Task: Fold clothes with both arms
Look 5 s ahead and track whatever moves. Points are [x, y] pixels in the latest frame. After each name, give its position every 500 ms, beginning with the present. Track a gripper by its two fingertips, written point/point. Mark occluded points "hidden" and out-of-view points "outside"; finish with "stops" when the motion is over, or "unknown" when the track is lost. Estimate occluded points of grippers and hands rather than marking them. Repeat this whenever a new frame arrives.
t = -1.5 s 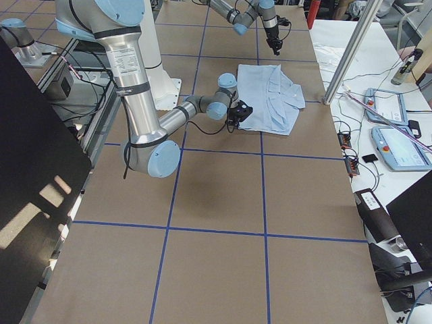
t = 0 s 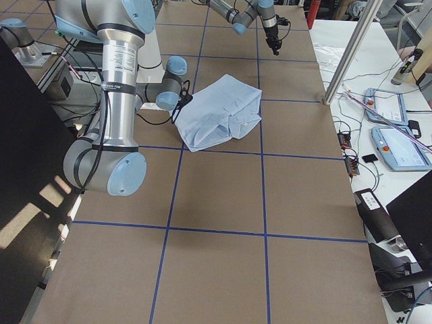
light blue shirt: [220, 113] [219, 113] [218, 113] [218, 113] [218, 113] [218, 113] [225, 109] [235, 104] [243, 100] stops
robot's left gripper: [275, 55]/[277, 56] [263, 55]/[265, 56] [238, 63]/[243, 65] [227, 71]/[231, 74] [220, 76]/[225, 79] [220, 77]/[223, 80] [225, 77]/[225, 77] [249, 71]/[249, 71] [277, 75]/[277, 75] [275, 71]/[278, 73] [263, 59]/[266, 60]
robot's right gripper: [168, 105]/[168, 105] [182, 105]/[175, 110] [214, 111]/[202, 122] [234, 114]/[222, 126] [236, 114]/[225, 127] [236, 115]/[226, 128] [236, 115]/[225, 128] [236, 116]/[225, 129] [234, 111]/[224, 124] [235, 105]/[226, 118] [227, 98]/[220, 111]

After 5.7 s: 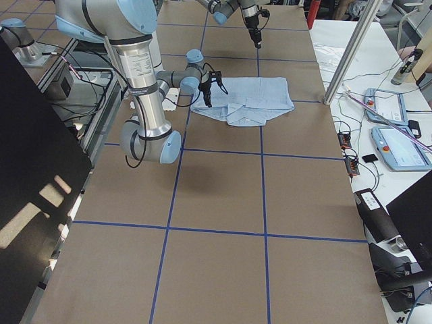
robot's right gripper: [210, 95]/[211, 107] [206, 98]/[211, 108] [204, 101]/[210, 110] [205, 105]/[211, 113] [204, 116]/[211, 125] [202, 121]/[209, 129] [210, 111]/[216, 120] [219, 108]/[225, 116] [229, 112]/[235, 121] [232, 120]/[238, 129] [229, 111]/[231, 122]

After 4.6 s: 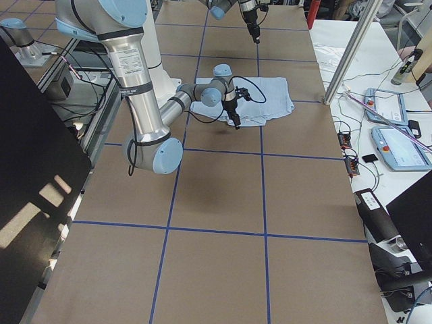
robot's left gripper: [256, 43]/[258, 44] [255, 42]/[257, 43] [255, 42]/[257, 43] [255, 42]/[257, 43] [255, 42]/[257, 43] [255, 41]/[257, 43] [255, 41]/[257, 43] [255, 41]/[257, 42] [255, 40]/[257, 41] [254, 40]/[256, 41] [243, 48]/[246, 49]
robot's right gripper: [231, 119]/[238, 128] [227, 109]/[228, 120] [217, 99]/[209, 110] [207, 99]/[195, 108] [201, 101]/[189, 109] [200, 103]/[188, 111] [200, 105]/[189, 112] [198, 107]/[191, 112] [194, 109]/[194, 110] [196, 108]/[196, 108] [197, 106]/[196, 106]

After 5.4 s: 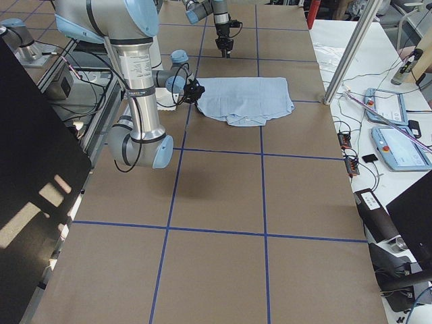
robot's left gripper: [224, 58]/[228, 59] [210, 66]/[214, 68] [204, 71]/[208, 72] [197, 76]/[202, 78] [194, 78]/[199, 81] [194, 79]/[199, 81] [196, 79]/[200, 81] [196, 80]/[200, 82] [197, 81]/[198, 81] [197, 79]/[197, 79] [195, 72]/[195, 72]

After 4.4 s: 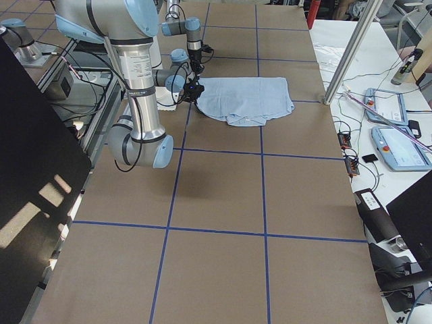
light blue shirt: [244, 100] [240, 99] [238, 97] [238, 98] [240, 99] [244, 99] [248, 100] [251, 100] [253, 101] stops
robot's left gripper: [198, 80]/[198, 80] [195, 73]/[195, 73] [194, 66]/[194, 66] [193, 62]/[193, 62] [209, 56]/[209, 56] [226, 58]/[226, 58] [243, 60]/[243, 60] [259, 65]/[259, 65] [269, 70]/[269, 70] [274, 73]/[274, 73] [276, 75]/[276, 75]
robot's right gripper: [196, 104]/[196, 104] [193, 99]/[193, 99] [189, 94]/[189, 94] [190, 91]/[190, 91] [209, 87]/[209, 87] [227, 89]/[227, 89] [244, 93]/[244, 93] [261, 96]/[261, 96] [270, 97]/[270, 97] [276, 102]/[276, 102] [277, 104]/[277, 104]

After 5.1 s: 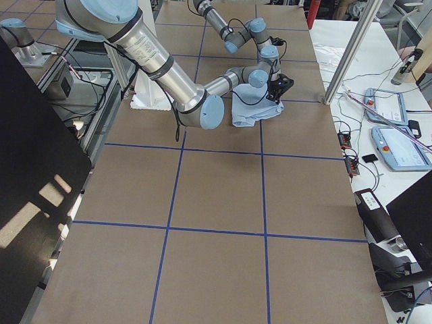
robot's left gripper: [276, 76]/[276, 76] [276, 77]/[276, 77] [275, 74]/[280, 75] [273, 66]/[278, 67] [267, 51]/[269, 54] [268, 31]/[265, 36] [263, 15]/[259, 20] [260, 5]/[256, 11] outside/[255, 5] outside/[249, 1] outside
robot's right gripper: [278, 104]/[278, 104] [278, 105]/[278, 105] [282, 100]/[276, 107] [287, 102]/[278, 112] [288, 126]/[285, 139] [290, 152]/[294, 168] [293, 169]/[299, 187] [281, 177]/[286, 197] [268, 189]/[272, 210] [265, 194]/[270, 215] [263, 190]/[269, 210]

